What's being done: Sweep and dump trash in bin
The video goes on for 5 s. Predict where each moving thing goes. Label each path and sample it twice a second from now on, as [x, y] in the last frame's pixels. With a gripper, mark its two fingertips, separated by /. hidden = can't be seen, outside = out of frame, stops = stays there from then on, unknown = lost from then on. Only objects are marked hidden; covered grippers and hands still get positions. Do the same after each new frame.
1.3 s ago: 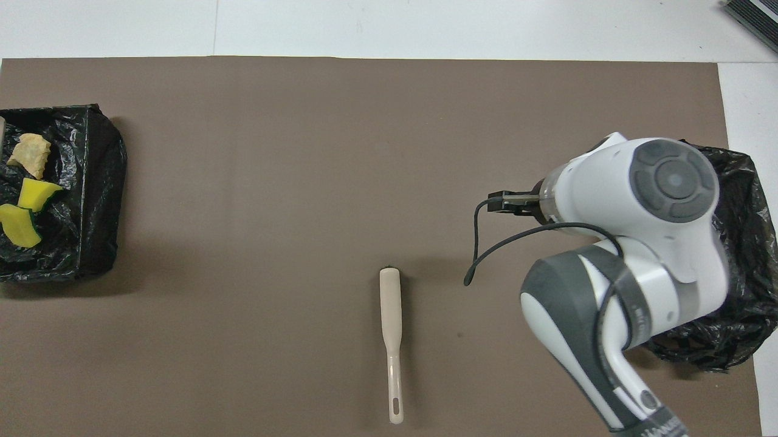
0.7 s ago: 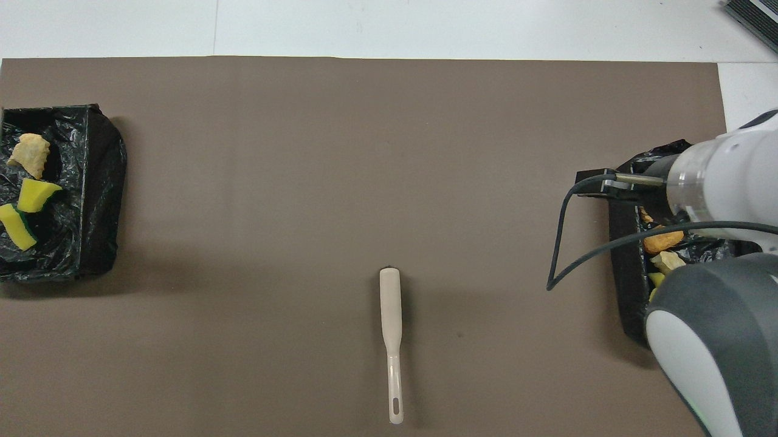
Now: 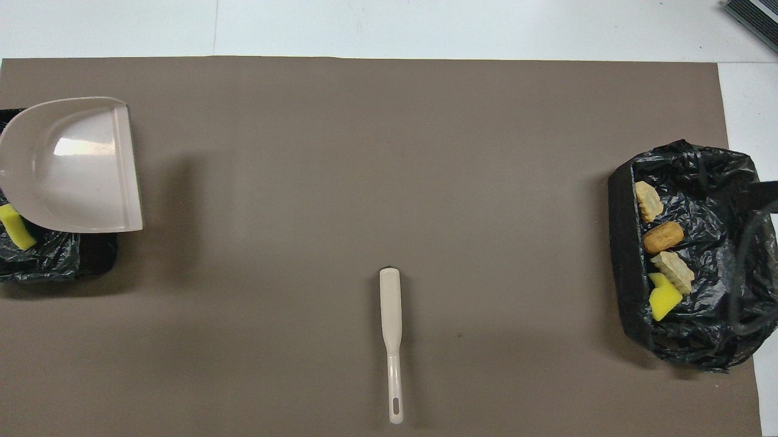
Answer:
beige plastic dustpan: [56, 166] [155, 149] [249, 150] [331, 164] [367, 170] [382, 177] stops
robot's left gripper: outside [80, 194]/[72, 177] [199, 213]/[185, 201] [313, 233]/[297, 229] [365, 231]/[350, 229] [397, 230]/[372, 232] [373, 200]/[326, 207] [280, 169]/[231, 176] [188, 160]/[137, 162] [118, 179]/[61, 176] [100, 203]/[39, 199]
robot's right gripper: outside/[750, 200] outside/[768, 239] outside/[717, 236] [770, 241]/[701, 239] [762, 239]/[693, 238] [746, 241]/[678, 242] [745, 230]/[677, 231] [753, 226]/[684, 226] [747, 208]/[679, 209] [744, 200]/[676, 202] [745, 200]/[677, 201]

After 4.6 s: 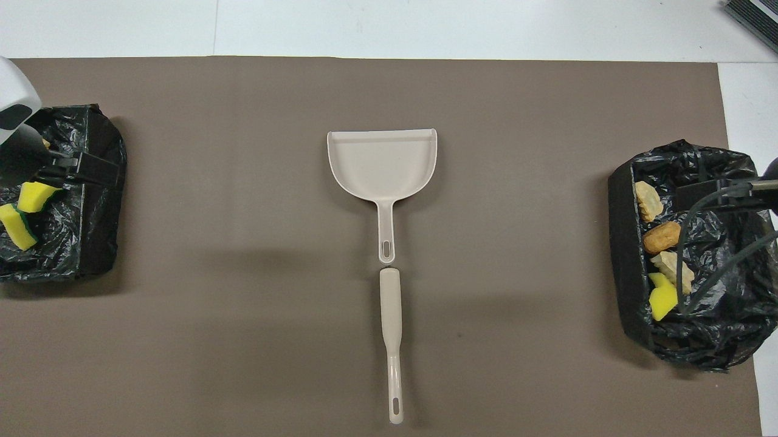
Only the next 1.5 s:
robot's left gripper: [116, 182]/[59, 180] [97, 206]/[35, 201] [73, 218]/[4, 211] [69, 218]/outside
robot's right gripper: [744, 200]/[676, 202] [745, 200]/[676, 201] [758, 202]/[690, 205] outside/[715, 208]

